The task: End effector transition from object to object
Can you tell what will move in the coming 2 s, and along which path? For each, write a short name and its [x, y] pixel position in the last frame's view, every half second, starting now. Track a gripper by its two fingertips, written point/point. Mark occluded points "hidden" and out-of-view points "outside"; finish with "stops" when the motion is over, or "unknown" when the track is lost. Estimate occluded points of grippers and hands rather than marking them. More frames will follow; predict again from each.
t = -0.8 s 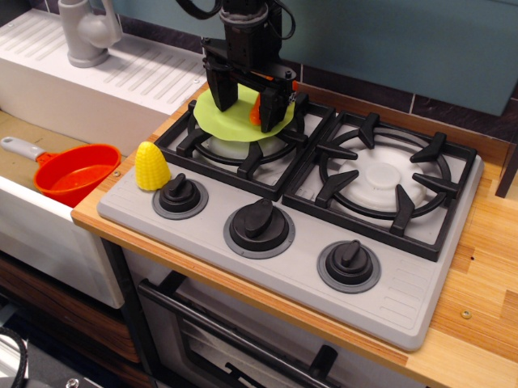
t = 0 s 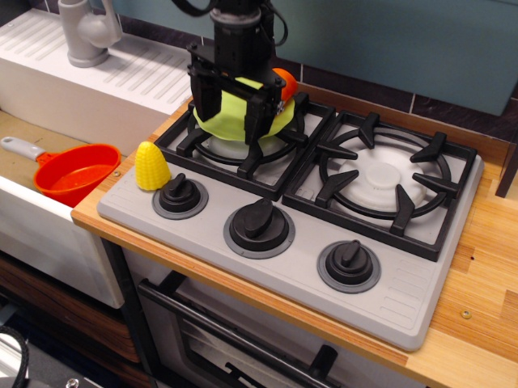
black robot gripper: [206, 119]/[252, 141] [206, 102]/[250, 128] [180, 87]/[222, 114] [146, 112]/[187, 139] [127, 152]/[168, 180]

